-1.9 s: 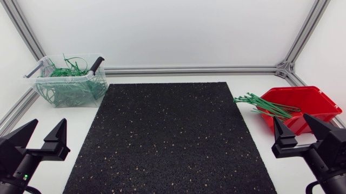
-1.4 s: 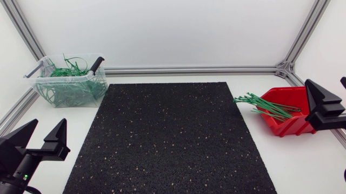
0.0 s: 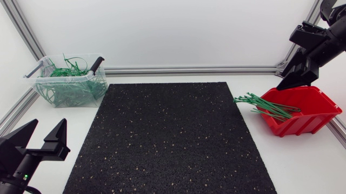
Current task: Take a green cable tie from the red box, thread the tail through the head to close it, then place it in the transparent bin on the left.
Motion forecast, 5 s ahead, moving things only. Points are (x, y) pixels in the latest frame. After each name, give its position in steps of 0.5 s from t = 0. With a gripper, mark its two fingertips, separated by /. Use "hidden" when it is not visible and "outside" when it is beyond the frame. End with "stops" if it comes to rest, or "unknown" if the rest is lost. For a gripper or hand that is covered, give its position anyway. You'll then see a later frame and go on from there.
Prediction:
robot's right gripper: (275, 91)/(280, 76) (280, 110)/(276, 89) (270, 117)/(265, 95) (262, 120)/(259, 103) (255, 119)/(253, 111) (254, 117)/(254, 115) (256, 115)/(256, 114) (264, 112)/(263, 110) (262, 114)/(260, 103) (257, 112)/(256, 101) (252, 114)/(252, 105)

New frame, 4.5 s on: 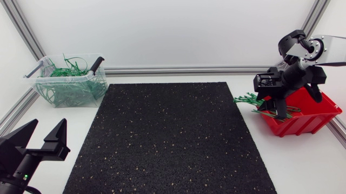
green cable tie: (274, 110) (274, 110) (274, 110) (274, 110) (272, 108) (268, 110) (268, 112) (268, 113) (268, 113) (270, 117) (272, 118)
robot's right gripper: (257, 112)/(256, 101) (252, 114)/(252, 105) (254, 118)/(254, 113) (262, 119)/(262, 118) (272, 111)/(272, 110) (255, 103)/(255, 102) (263, 118)/(262, 98) (265, 125)/(263, 104) (254, 128)/(251, 109) (254, 139)/(251, 121) (265, 146)/(262, 125)

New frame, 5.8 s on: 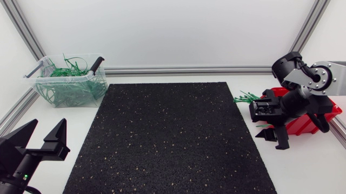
green cable tie: (276, 121) (275, 118) (280, 112) (287, 103) (294, 92) (301, 82) (293, 54) (247, 67) (205, 81) (183, 91) (171, 101)
robot's right gripper: (256, 139)/(253, 123) (254, 127)/(253, 123) (260, 114)/(260, 114) (268, 90)/(268, 90) (288, 63)/(288, 63) (286, 51)/(286, 51) (291, 1)/(291, 1) (233, 19)/(233, 19) (188, 29)/(188, 29) (175, 33)/(175, 33) (161, 37)/(161, 37)

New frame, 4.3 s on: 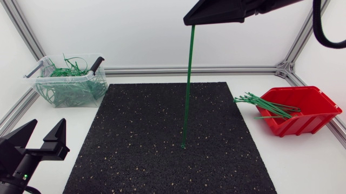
green cable tie: (188, 86) (176, 97) (164, 108) (171, 106) (183, 101) (194, 96) hidden hidden hidden hidden hidden
robot's right gripper: (180, 23)/(180, 23) (169, 34)/(169, 34) (156, 39)/(156, 39) (160, 42)/(160, 42) (160, 59)/(160, 59) (182, 63)/(182, 63) (166, 95)/(166, 95) (150, 112)/(150, 112) (136, 125)/(136, 125) (132, 140)/(132, 140) (131, 146)/(133, 142)

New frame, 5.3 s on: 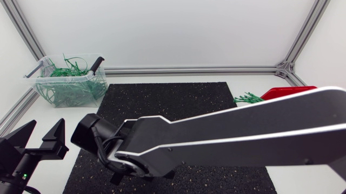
robot's left gripper: (37, 122)/(67, 120) (37, 122)/(68, 120) (37, 122)/(67, 120) (37, 122)/(67, 120) (37, 122)/(67, 120) (37, 122)/(67, 120) (39, 122)/(69, 120) (42, 122)/(72, 121) (44, 122)/(74, 122) (47, 122)/(76, 122) (49, 121)/(78, 123)
robot's right gripper: (131, 148)/(134, 142) (129, 154)/(135, 144) (127, 161)/(135, 148) (133, 151)/(142, 136) (172, 128)/(180, 112) (201, 124)/(204, 108) (207, 135)/(204, 120) (205, 137)/(202, 125) (203, 133)/(200, 122) (204, 133)/(201, 126) (202, 131)/(201, 128)

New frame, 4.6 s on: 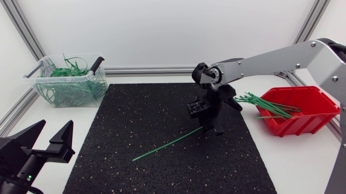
green cable tie: (171, 143) (169, 137) (167, 134) (165, 134) (161, 131) (154, 127) (147, 129) (140, 130) (133, 131) (133, 130) (141, 120)
robot's left gripper: (47, 122)/(76, 122) (49, 121)/(78, 123) (47, 122)/(76, 123) (53, 129)/(81, 130) (61, 125)/(88, 129) (87, 118)/(107, 125) (113, 116)/(128, 129) (136, 120)/(147, 139) (142, 116)/(150, 130) (143, 117)/(146, 124) (146, 119)/(147, 121)
robot's right gripper: (204, 133)/(200, 126) (202, 131)/(201, 129) (202, 126)/(202, 125) (204, 117)/(203, 116) (199, 107)/(199, 106) (188, 103)/(187, 102) (179, 106)/(178, 105) (167, 103)/(166, 102) (161, 105)/(161, 104) stops

